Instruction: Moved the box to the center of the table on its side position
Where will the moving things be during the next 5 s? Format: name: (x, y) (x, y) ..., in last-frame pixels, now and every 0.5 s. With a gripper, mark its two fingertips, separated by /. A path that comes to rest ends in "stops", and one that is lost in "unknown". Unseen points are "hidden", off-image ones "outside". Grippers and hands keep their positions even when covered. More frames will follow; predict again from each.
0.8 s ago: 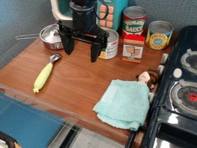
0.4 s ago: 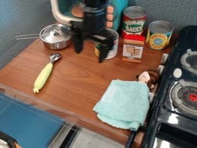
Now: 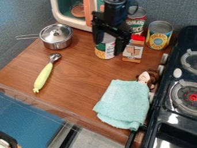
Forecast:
orange and white cracker box: (133, 49) (133, 49) (133, 49) (133, 49) (133, 49) (133, 49) (133, 49) (132, 48) (127, 38) (114, 55) (98, 64)
black robot gripper: (97, 44)/(116, 56) (107, 28)/(122, 39) (114, 20)/(126, 31) (121, 25)/(129, 37) (127, 30)/(132, 43) (129, 34)/(133, 46) (131, 40)/(133, 48) (131, 42)/(131, 47) (124, 31)/(125, 36) (112, 48)/(112, 54) (99, 56)/(99, 64)

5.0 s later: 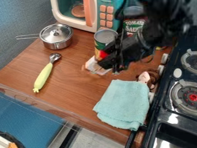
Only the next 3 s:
orange and white cracker box: (98, 64) (80, 64) (72, 69) (70, 73) stops
black robot gripper: (99, 56)/(99, 64) (82, 56)/(82, 63) (78, 62)/(78, 70) (78, 67)/(76, 75) (80, 67)/(78, 81) (86, 61)/(84, 76) (92, 46)/(94, 60)

